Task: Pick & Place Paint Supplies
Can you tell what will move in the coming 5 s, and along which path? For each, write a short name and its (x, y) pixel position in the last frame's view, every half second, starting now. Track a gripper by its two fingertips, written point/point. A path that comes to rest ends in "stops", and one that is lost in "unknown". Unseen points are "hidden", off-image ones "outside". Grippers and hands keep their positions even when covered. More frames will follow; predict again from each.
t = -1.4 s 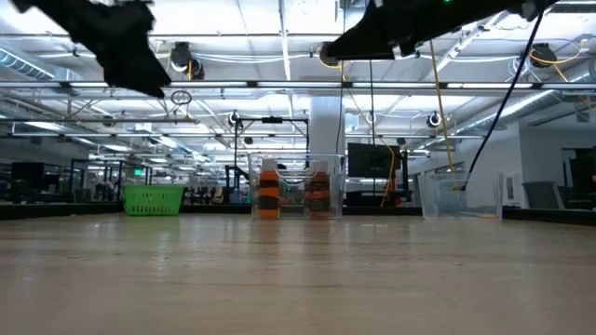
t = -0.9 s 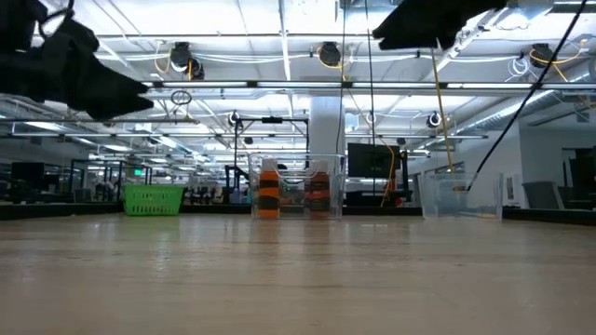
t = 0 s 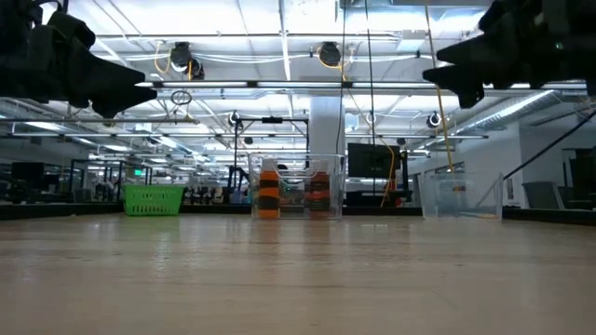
robot's right gripper: (435, 56)/(425, 73) (448, 75)/(439, 89) (460, 83)/(454, 94) (456, 107)/(455, 115) (454, 102)/(457, 110) stops

